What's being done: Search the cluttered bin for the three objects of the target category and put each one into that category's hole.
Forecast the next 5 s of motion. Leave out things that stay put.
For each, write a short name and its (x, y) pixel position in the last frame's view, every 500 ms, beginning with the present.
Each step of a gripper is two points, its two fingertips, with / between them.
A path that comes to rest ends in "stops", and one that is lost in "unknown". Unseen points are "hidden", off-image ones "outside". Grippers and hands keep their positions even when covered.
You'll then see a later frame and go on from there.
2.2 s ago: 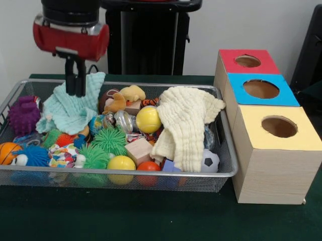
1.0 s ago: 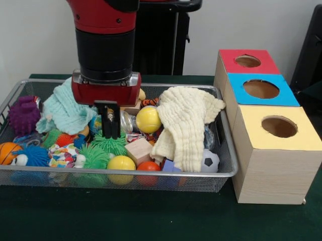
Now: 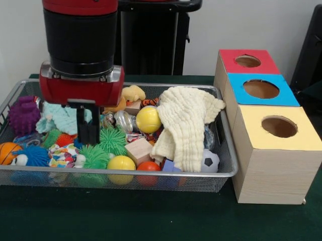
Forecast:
gripper: (85, 143)/(85, 143) (73, 159)/(73, 159) (66, 165)/(66, 165) (51, 162)/(51, 162) (49, 148)/(49, 148) (53, 145)/(46, 145) (72, 142)/(49, 141) (79, 143)/(57, 142) (75, 152)/(54, 152) (75, 160)/(55, 160) (75, 169)/(54, 169)

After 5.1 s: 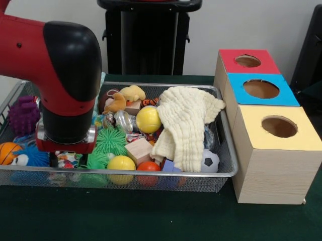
crumpled polka-dot paper: (64, 164) (64, 163) (64, 146) (69, 114) (83, 86) (130, 77) (176, 72) (134, 116) (109, 136) (106, 137) (106, 137)
green googly-eyed puffer ball: (91, 168) (89, 167) (88, 156) (94, 132) (111, 108) (159, 97) (207, 92) (211, 124) (212, 135) stops
gripper: (75, 170)/(54, 170) (65, 170)/(65, 170) (72, 149)/(72, 149) (84, 104)/(84, 104) (97, 88)/(97, 88) (152, 76)/(152, 76) (202, 70)/(200, 71) (218, 76)/(198, 80) (221, 80)/(201, 84) (195, 89)/(175, 91) (152, 108)/(132, 109)

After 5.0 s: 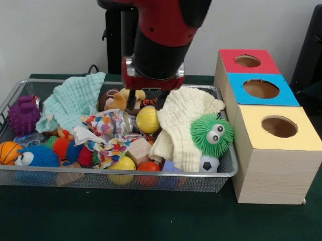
crumpled polka-dot paper: (106, 137) (106, 137) (104, 139) (102, 141) (93, 145) (90, 152) (101, 147) (124, 125) (162, 91) (241, 84) (293, 102)
gripper: (154, 107)/(133, 108) (117, 133)/(96, 133) (111, 141)/(90, 141) (111, 143)/(91, 143) (101, 146)/(81, 146) (95, 160)/(86, 160) (100, 160)/(100, 160) (118, 133)/(118, 133) (157, 103)/(157, 103) (231, 91)/(231, 91) (314, 103)/(314, 103)

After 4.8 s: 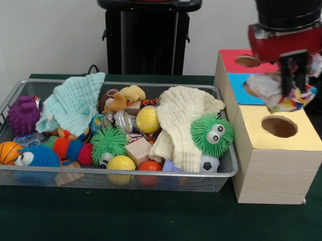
crumpled polka-dot paper: (283, 87) (303, 116) (296, 126) (276, 117) (262, 105) (268, 107) (280, 119) (280, 128) (280, 133) (279, 136) (279, 137)
gripper: (295, 96)/(295, 96) outside (299, 137)/(299, 137) (274, 125)/(274, 125) (259, 106)/(259, 106) (265, 110)/(265, 110) (284, 132)/(284, 132) (277, 138)/(277, 138) (267, 145)/(267, 145) (275, 150)/(259, 148) (275, 150)/(259, 148)

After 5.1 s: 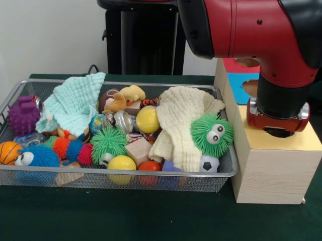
crumpled polka-dot paper: (279, 137) (279, 131) (279, 121) (279, 121) (279, 121) (279, 121) (279, 123) stops
gripper: (271, 149)/(263, 148) (271, 143)/(271, 143) (276, 125)/(276, 125) (275, 117)/(275, 117) (274, 117)/(274, 117) (270, 109)/(270, 109) (275, 114)/(275, 114) (288, 139)/(288, 139) (288, 137)/(288, 137) (286, 127)/(286, 127) (283, 126)/(283, 126)

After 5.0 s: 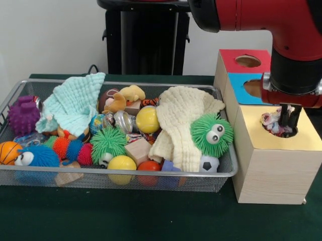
crumpled polka-dot paper: (278, 124) (278, 131) hidden (278, 131) stops
gripper: (283, 126)/(283, 126) (271, 134)/(271, 134) (269, 142)/(269, 142) (268, 136)/(268, 136) (282, 113)/(282, 113) (290, 96)/(290, 96) (254, 97)/(254, 97) (177, 104)/(177, 104) (122, 116)/(117, 115) (140, 129)/(121, 123) (166, 137)/(147, 132)

